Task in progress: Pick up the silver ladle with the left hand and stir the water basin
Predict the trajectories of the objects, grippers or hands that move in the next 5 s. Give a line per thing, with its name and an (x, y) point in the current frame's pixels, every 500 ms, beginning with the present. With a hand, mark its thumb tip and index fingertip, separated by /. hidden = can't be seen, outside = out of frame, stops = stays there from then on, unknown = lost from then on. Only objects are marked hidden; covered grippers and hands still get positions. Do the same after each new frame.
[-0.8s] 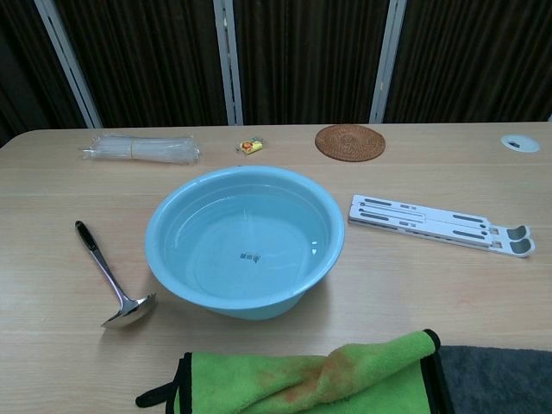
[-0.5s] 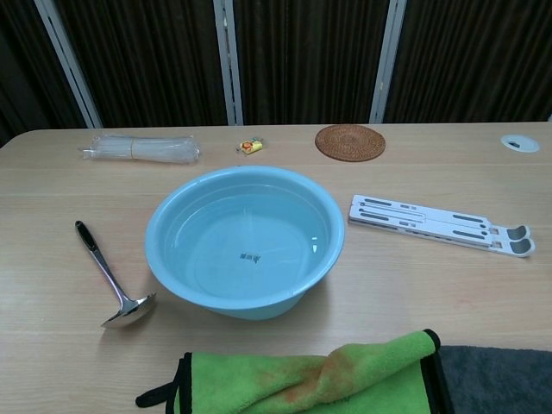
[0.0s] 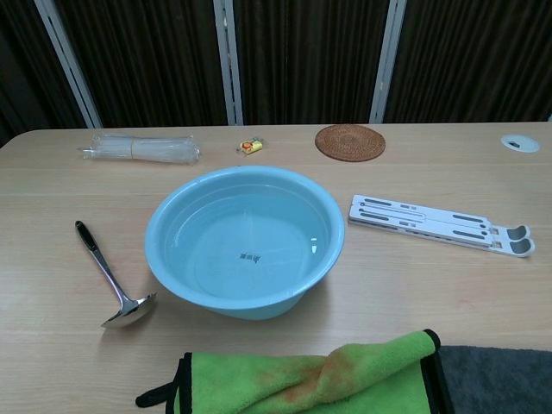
silver ladle: (114, 283) (114, 283) (114, 283) (114, 283) (114, 283) (114, 283) (112, 280) (107, 276) (96, 286) (71, 312) (76, 286)
left robot hand: outside (11, 207)/(13, 195) (61, 232)/(67, 219) (88, 257)/(97, 244) (88, 262)/(99, 251) (94, 264)/(104, 255) (92, 268)/(99, 258) (77, 269)/(81, 258) (54, 272)/(57, 262) (19, 288)/(24, 278) (14, 255)/(20, 244)

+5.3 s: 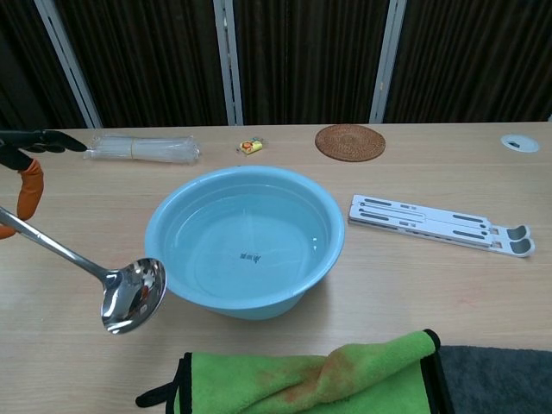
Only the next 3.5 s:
silver ladle: (83, 265) (119, 213) (154, 193) (202, 198) (225, 207) (243, 221) (242, 223) (228, 204)
left robot hand: (16, 230)/(22, 219) (65, 187)/(71, 177) (108, 173)/(112, 164) (162, 177)/(164, 168) (189, 183)/(192, 175) (209, 196)/(211, 188) (207, 198)/(209, 190) (187, 179)/(190, 172)

